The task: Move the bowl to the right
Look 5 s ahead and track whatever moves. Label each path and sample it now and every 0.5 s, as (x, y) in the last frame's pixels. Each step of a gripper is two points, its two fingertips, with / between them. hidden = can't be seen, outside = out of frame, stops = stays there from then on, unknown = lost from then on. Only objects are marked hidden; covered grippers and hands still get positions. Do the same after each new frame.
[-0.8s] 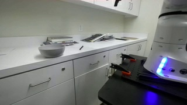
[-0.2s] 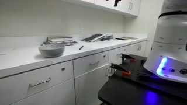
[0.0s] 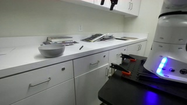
gray bowl: (52, 50) (52, 50) (52, 50) (52, 50) (52, 50) (50, 49) (60, 45) (65, 41) (68, 44) stops
gripper: (111, 10)/(102, 5) (94, 25)/(83, 22) (81, 35)/(69, 34) (72, 43)/(59, 43) (68, 49)/(60, 49) (64, 48)/(63, 48) (70, 43)/(70, 43) (75, 41)/(75, 41) (77, 44)/(76, 43) (78, 42)/(74, 41) (86, 34)/(77, 32)

